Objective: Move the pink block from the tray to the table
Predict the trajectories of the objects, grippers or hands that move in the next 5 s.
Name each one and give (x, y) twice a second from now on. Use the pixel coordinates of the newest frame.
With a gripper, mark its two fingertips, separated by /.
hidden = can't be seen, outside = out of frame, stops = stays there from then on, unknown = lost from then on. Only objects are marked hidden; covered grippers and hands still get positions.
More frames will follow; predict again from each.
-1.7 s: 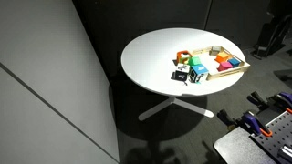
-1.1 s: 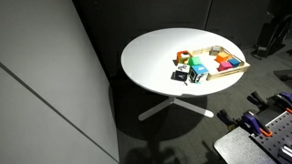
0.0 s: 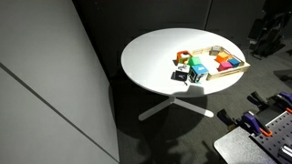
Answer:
robot gripper: (250, 51)/(266, 54) (248, 51)/(265, 52) (245, 50)/(263, 51) (242, 49)/(262, 49) (240, 48)/(261, 47) (239, 49)/(259, 48) (237, 52)/(256, 50) (229, 58)/(248, 55) (223, 61)/(239, 59) (219, 64)/(235, 62) (218, 65)/(233, 64)

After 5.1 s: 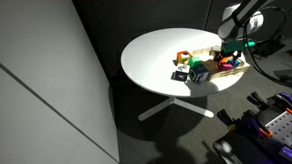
pink block: (225, 67) (224, 68) (223, 66) (223, 63) (218, 59) (214, 55) (213, 54) (212, 55) (209, 57) (201, 58) (192, 53)
robot gripper: (218, 65)/(233, 64) (217, 66)/(231, 64) (217, 64)/(229, 62) (217, 61)/(228, 60) (213, 57)/(223, 56) (209, 53)/(219, 52) (209, 52)/(218, 51) (207, 53)/(217, 52) (205, 54)/(215, 53) (197, 56)/(206, 55) (189, 51)/(198, 49)

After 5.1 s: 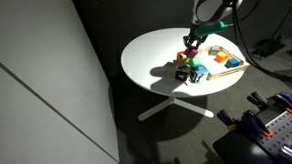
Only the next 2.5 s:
pink block: (191, 52) (178, 63) (166, 68) stops
robot gripper: (188, 51)/(197, 49) (185, 51)/(198, 48) (186, 52)/(201, 49) (194, 53)/(209, 49) (200, 52)/(214, 48) (203, 51)/(217, 46)

